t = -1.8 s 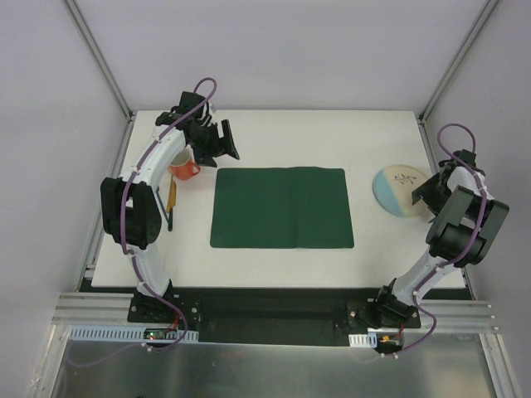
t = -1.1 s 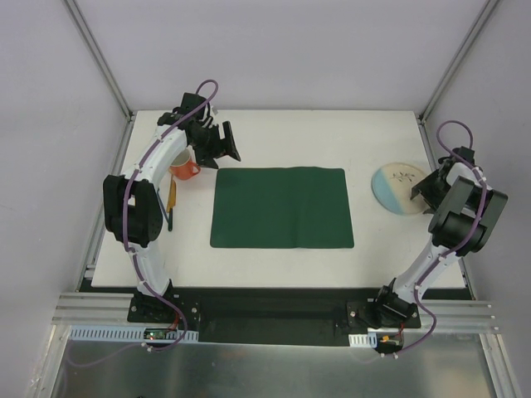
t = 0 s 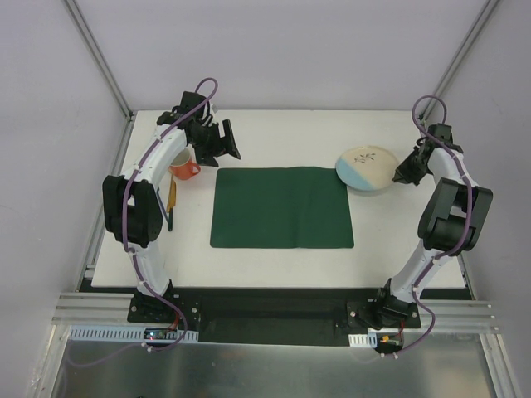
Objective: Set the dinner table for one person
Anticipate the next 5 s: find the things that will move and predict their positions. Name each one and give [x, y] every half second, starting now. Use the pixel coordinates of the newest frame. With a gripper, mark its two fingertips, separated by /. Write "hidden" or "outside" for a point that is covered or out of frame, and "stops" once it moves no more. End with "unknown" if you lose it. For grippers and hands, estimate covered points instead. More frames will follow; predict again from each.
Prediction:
cream and blue plate: [368, 168] [370, 165] [372, 164] [372, 164] [366, 166] [367, 166] [363, 174] [362, 178] [362, 178] [360, 178] [350, 174]
robot's left gripper: [219, 164]/[240, 156] [222, 164]/[243, 156] [254, 175]/[274, 169] [272, 182]/[292, 176] [300, 181]/[320, 176] [311, 185]/[330, 176] [322, 200]/[342, 193] [318, 199]/[338, 192] [306, 205]/[327, 196] [286, 185]/[306, 177] [269, 191]/[289, 185]
robot's right gripper: [395, 179]/[395, 180] [400, 168]/[400, 169] [402, 165]/[402, 165] [397, 174]/[397, 175] [391, 175]/[391, 175] [392, 168]/[392, 168] [383, 164]/[383, 164] [362, 197]/[369, 202] [376, 186]/[388, 198] [379, 187]/[391, 200] [368, 181]/[378, 194]

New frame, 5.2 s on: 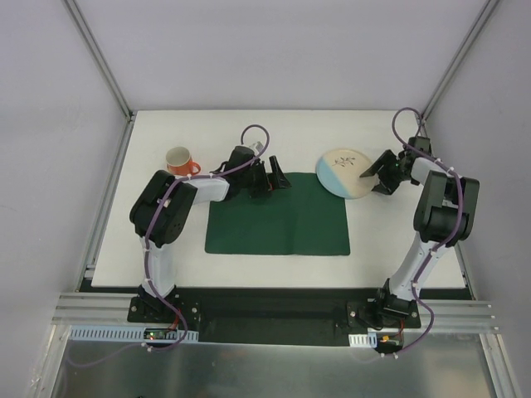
cream and blue plate: [346, 173] [334, 170] [318, 181] [305, 197] [297, 203] [290, 205] [288, 206] [286, 210] stops
robot's left gripper: [270, 194]/[290, 187] [271, 192]/[291, 185] [275, 190]/[295, 182] [275, 190]/[295, 181] [272, 190]/[293, 181] [263, 189]/[286, 179] [261, 188]/[285, 180] [254, 200]/[279, 191] [231, 225]/[257, 216] [233, 229]/[243, 225] [239, 222]/[251, 218]
robot's right gripper: [361, 177]/[371, 189] [361, 184]/[361, 184] [342, 185]/[342, 185] [328, 214]/[328, 214] [322, 221]/[322, 221] [317, 222]/[317, 222] [315, 221]/[315, 221] [309, 220]/[320, 226] [311, 210]/[330, 218] [326, 211]/[326, 211] [326, 209]/[326, 209]

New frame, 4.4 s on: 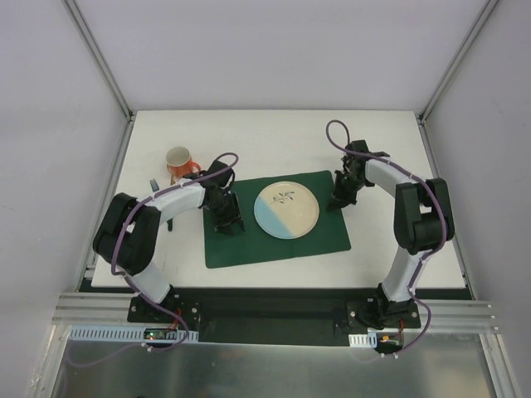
robot's left gripper: [233, 232]/[243, 228] [238, 223]/[249, 218] [242, 219]/[255, 213] [243, 215]/[256, 209] [245, 212]/[258, 207] [245, 213]/[257, 207] [246, 215]/[259, 209] [248, 217]/[261, 211] [248, 217]/[261, 212] [246, 204]/[271, 194] [206, 213]/[212, 210]
robot's right gripper: [328, 209]/[328, 209] [325, 211]/[325, 211] [327, 208]/[327, 208] [329, 221]/[329, 221] [331, 224]/[332, 224] [329, 212]/[331, 213] [328, 209]/[330, 209] [333, 210]/[335, 210] [330, 211]/[333, 212] stops

